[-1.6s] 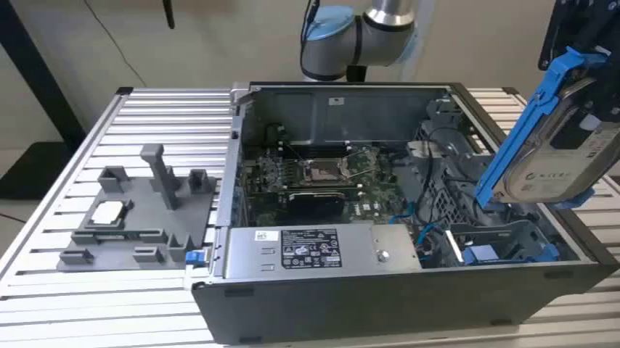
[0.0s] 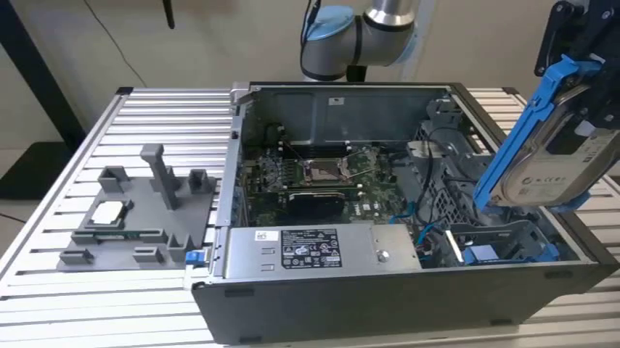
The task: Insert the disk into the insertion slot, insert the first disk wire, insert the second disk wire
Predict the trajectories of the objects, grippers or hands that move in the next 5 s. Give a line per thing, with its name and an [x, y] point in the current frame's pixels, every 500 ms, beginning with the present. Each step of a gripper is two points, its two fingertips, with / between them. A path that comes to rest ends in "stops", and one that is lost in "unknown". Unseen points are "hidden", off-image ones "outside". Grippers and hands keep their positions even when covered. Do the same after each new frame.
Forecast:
hard disk in blue caddy: [566, 140] [565, 142] [563, 144] [562, 146] [561, 147] [560, 148] [559, 151] [555, 156] [549, 162] [545, 167] [541, 172]
gripper: [541, 134]/[557, 149] [539, 137]/[555, 152] [538, 138]/[553, 154] [537, 139]/[553, 154] [536, 140]/[552, 156] [535, 142]/[551, 157] [535, 143]/[550, 159] [532, 149]/[547, 164] [528, 155]/[542, 171] [524, 160]/[538, 176] [520, 166]/[534, 182]

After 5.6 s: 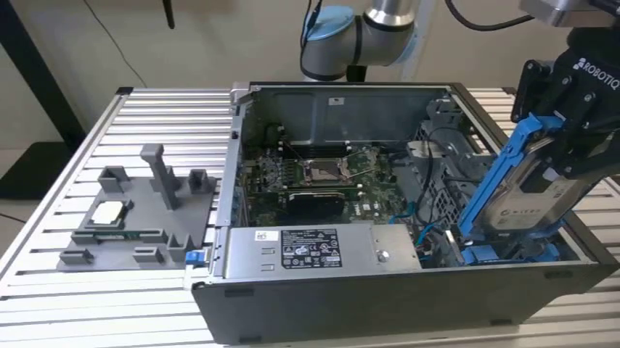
hard disk in blue caddy: [536, 178] [529, 185] [528, 186] [525, 189] [522, 192] [518, 196] [515, 200] [506, 215] [486, 249] [482, 255] [482, 255]
gripper: [517, 172]/[530, 188] [514, 177]/[526, 193] [510, 180]/[522, 196] [509, 183]/[521, 199] [506, 188]/[517, 204] [502, 193]/[513, 209] [499, 198]/[509, 213] [499, 198]/[509, 213] [498, 196]/[510, 214] [499, 191]/[515, 212] [503, 185]/[519, 206]

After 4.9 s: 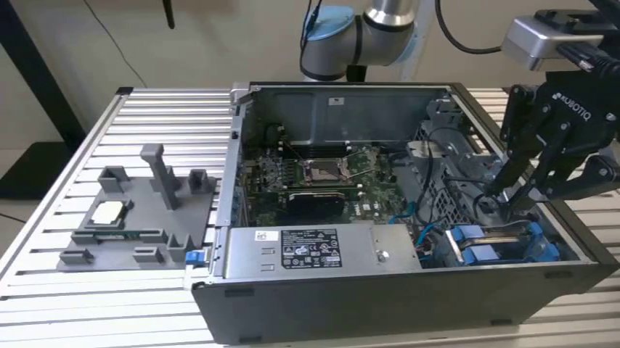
gripper: [503, 186]/[518, 207] [501, 182]/[516, 203] [498, 179]/[512, 199] [493, 176]/[507, 196] [492, 175]/[506, 194] [490, 177]/[504, 196] [487, 177]/[500, 196] [488, 178]/[496, 191] stops

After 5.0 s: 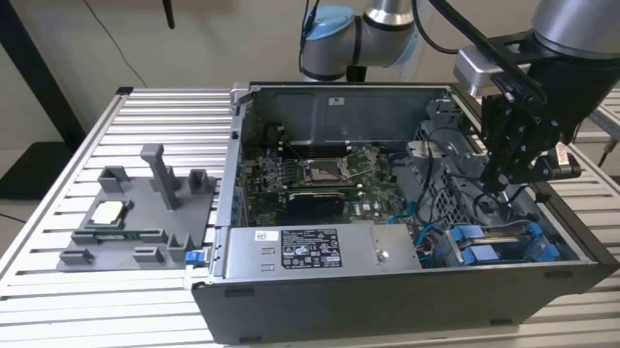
black disk cable: [463, 177] [464, 177] [464, 178] [465, 178] [465, 178] [466, 178] [470, 179] [474, 180] [477, 181] stops
gripper: [490, 182]/[494, 188] [490, 184]/[494, 190] [491, 186]/[495, 192] [491, 186]/[495, 192] [491, 186]/[495, 192] [493, 189]/[496, 195] [499, 192]/[502, 198] [505, 196]/[509, 202] [510, 202]/[514, 208] stops

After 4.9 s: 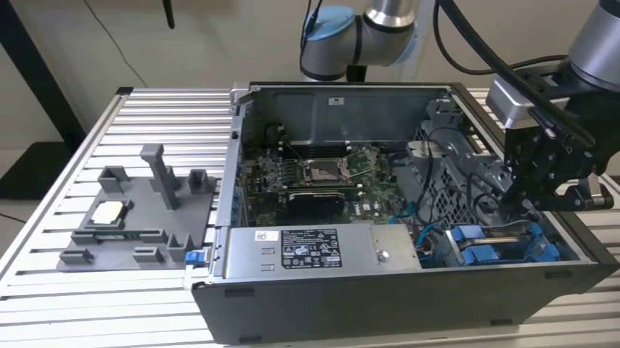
gripper: [512, 205]/[516, 211] [512, 205]/[516, 211] [512, 206]/[517, 212] [514, 212]/[518, 219] [514, 218]/[518, 225] stops

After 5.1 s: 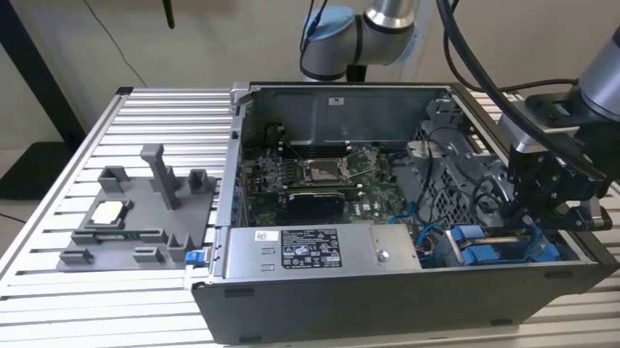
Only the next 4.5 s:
gripper: [513, 219]/[517, 225] [512, 220]/[516, 226] [512, 220]/[516, 226] [512, 221]/[515, 227] [510, 224]/[514, 230] [510, 219]/[517, 231] [517, 210]/[524, 222] [521, 204]/[529, 216] [525, 199]/[533, 211] [525, 198]/[534, 210]

